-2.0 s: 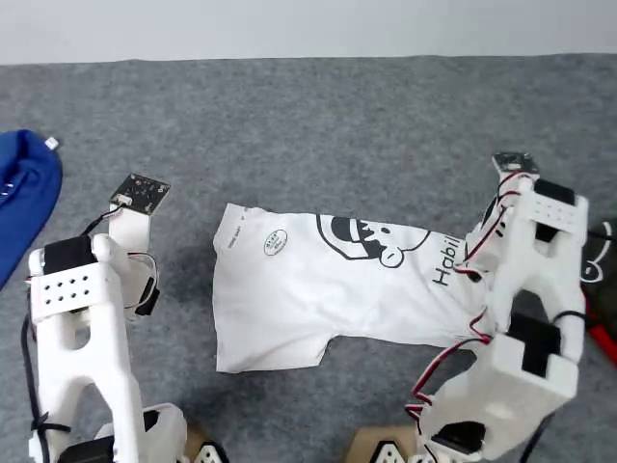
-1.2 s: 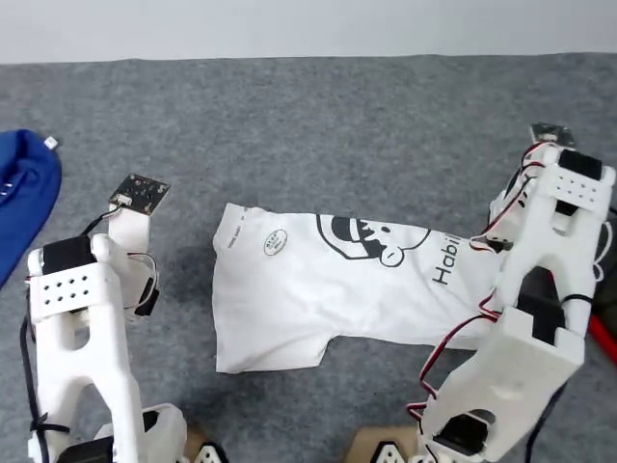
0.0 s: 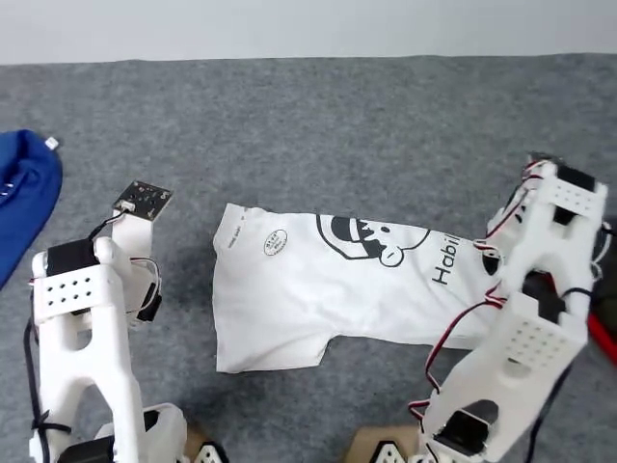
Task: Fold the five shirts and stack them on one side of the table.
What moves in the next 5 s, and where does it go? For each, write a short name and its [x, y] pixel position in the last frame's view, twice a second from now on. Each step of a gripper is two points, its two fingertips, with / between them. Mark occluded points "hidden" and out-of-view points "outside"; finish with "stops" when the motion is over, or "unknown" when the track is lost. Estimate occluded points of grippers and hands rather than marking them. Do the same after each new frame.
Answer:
right gripper: [507, 280]/[513, 281] [503, 273]/[509, 274] [505, 265]/[511, 266] [508, 256]/[513, 257] [503, 248]/[510, 249] [487, 280]/[495, 281] [474, 306]/[482, 306] [469, 315]/[477, 316] [470, 314]/[478, 315] [471, 311]/[479, 312] [496, 317]/[502, 318]

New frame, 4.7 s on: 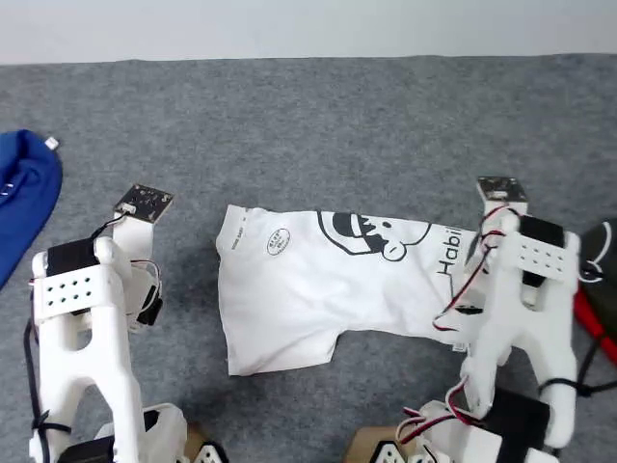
left gripper: [128, 310]/[138, 313] [128, 310]/[138, 313] [128, 310]/[138, 313] [128, 310]/[138, 313] [128, 310]/[138, 313] [131, 310]/[140, 313] [122, 306]/[131, 309] [91, 298]/[101, 300] [52, 324]/[61, 324] [19, 352]/[27, 350] [16, 350]/[25, 348]
right gripper: [477, 312]/[485, 313] [508, 321]/[514, 321] [512, 298]/[518, 298] [509, 284]/[514, 284] [505, 269]/[511, 269] [500, 244]/[506, 244] [478, 230]/[485, 230] [436, 259]/[443, 256] [372, 298]/[377, 293] [317, 333]/[320, 326] [316, 341]/[319, 334]

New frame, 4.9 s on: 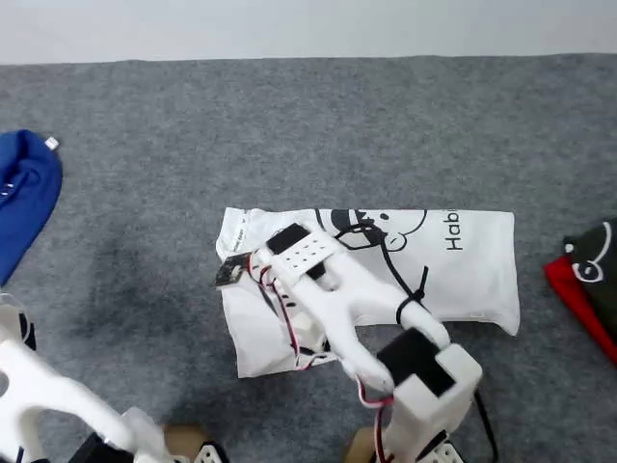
left gripper: [16, 350]/[25, 348] [16, 350]/[25, 348] [16, 350]/[25, 348] [16, 350]/[25, 348] [16, 350]/[25, 348] [19, 350]/[27, 349] [22, 351]/[31, 349] [22, 351]/[31, 349] [31, 346]/[40, 344] [38, 344]/[48, 343] [43, 347]/[53, 346]
right gripper: [319, 342]/[322, 336] [302, 335]/[305, 328] [285, 328]/[288, 321] [281, 328]/[284, 321] [292, 343]/[297, 330] [299, 352]/[305, 336] [298, 353]/[305, 336] [298, 351]/[301, 345] [308, 332]/[311, 326] [314, 308]/[318, 303] [319, 289]/[325, 281]

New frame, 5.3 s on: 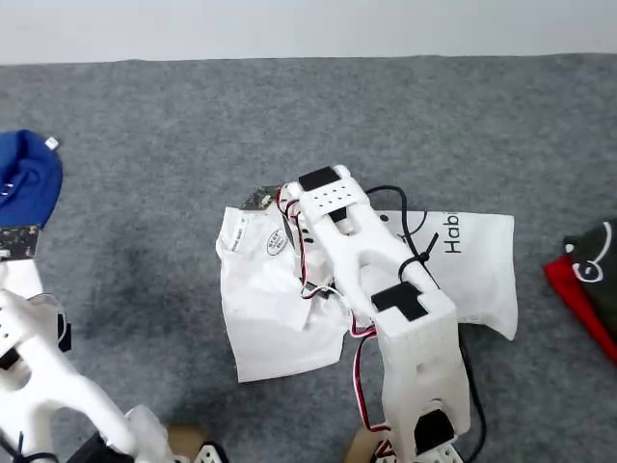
left gripper: [45, 349]/[55, 348] [46, 350]/[56, 349] [47, 350]/[57, 349] [47, 350]/[57, 349] [46, 349]/[56, 348] [44, 348]/[54, 347] [45, 345]/[55, 344] [45, 343]/[54, 342] [51, 336]/[61, 336] [49, 339]/[59, 338] [45, 344]/[55, 343]
right gripper: [326, 287]/[335, 275] [316, 297]/[324, 285] [307, 307]/[313, 295] [288, 322]/[292, 312] [282, 322]/[287, 312] [281, 319]/[286, 307] [274, 328]/[280, 316] [279, 320]/[284, 310] [283, 285]/[287, 277] [282, 292]/[286, 283] [280, 311]/[285, 300]

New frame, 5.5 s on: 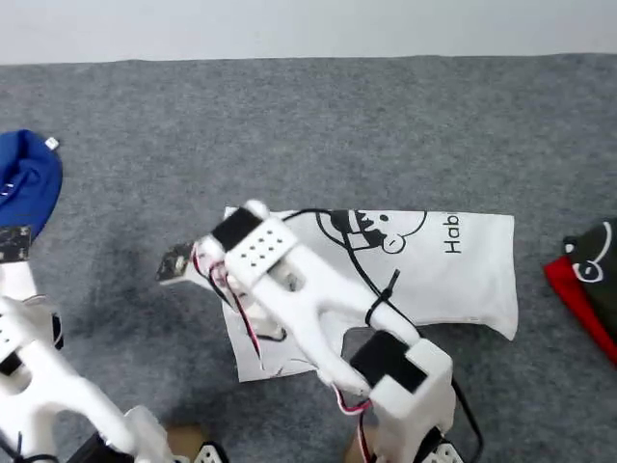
left gripper: [40, 349]/[50, 347] [20, 363]/[28, 359] [7, 375]/[15, 371] [6, 377]/[14, 373] [6, 377]/[14, 373] [6, 377]/[14, 373] [7, 376]/[15, 373] [8, 376]/[16, 372] [9, 375]/[16, 371] [12, 376]/[20, 372] [25, 379]/[33, 376]
right gripper: [278, 330]/[283, 316] [269, 375]/[274, 353] [268, 379]/[271, 360] [271, 372]/[272, 367] [278, 322]/[280, 316] [280, 290]/[282, 285] [291, 305]/[297, 294] [303, 320]/[312, 303] [317, 314]/[325, 300] [334, 295]/[340, 287] [373, 281]/[381, 272]

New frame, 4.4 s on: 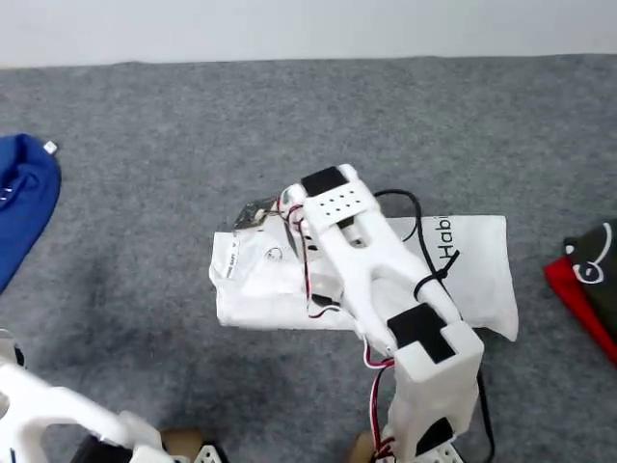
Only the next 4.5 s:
left gripper: [9, 375]/[16, 371] [26, 379]/[35, 376] [19, 377]/[28, 374] [84, 336]/[93, 337] [143, 326]/[152, 328] [121, 328]/[131, 329] [110, 336]/[119, 335] [105, 346]/[114, 341] [102, 353]/[110, 346] [102, 353]/[110, 346]
right gripper: [329, 298]/[335, 290] [355, 284]/[362, 274] [444, 269]/[457, 265] [477, 281]/[496, 281] [482, 284]/[502, 286] [482, 285]/[497, 287] [486, 286]/[498, 287] [491, 286]/[499, 287] [495, 285]/[500, 286] [495, 281]/[500, 282]

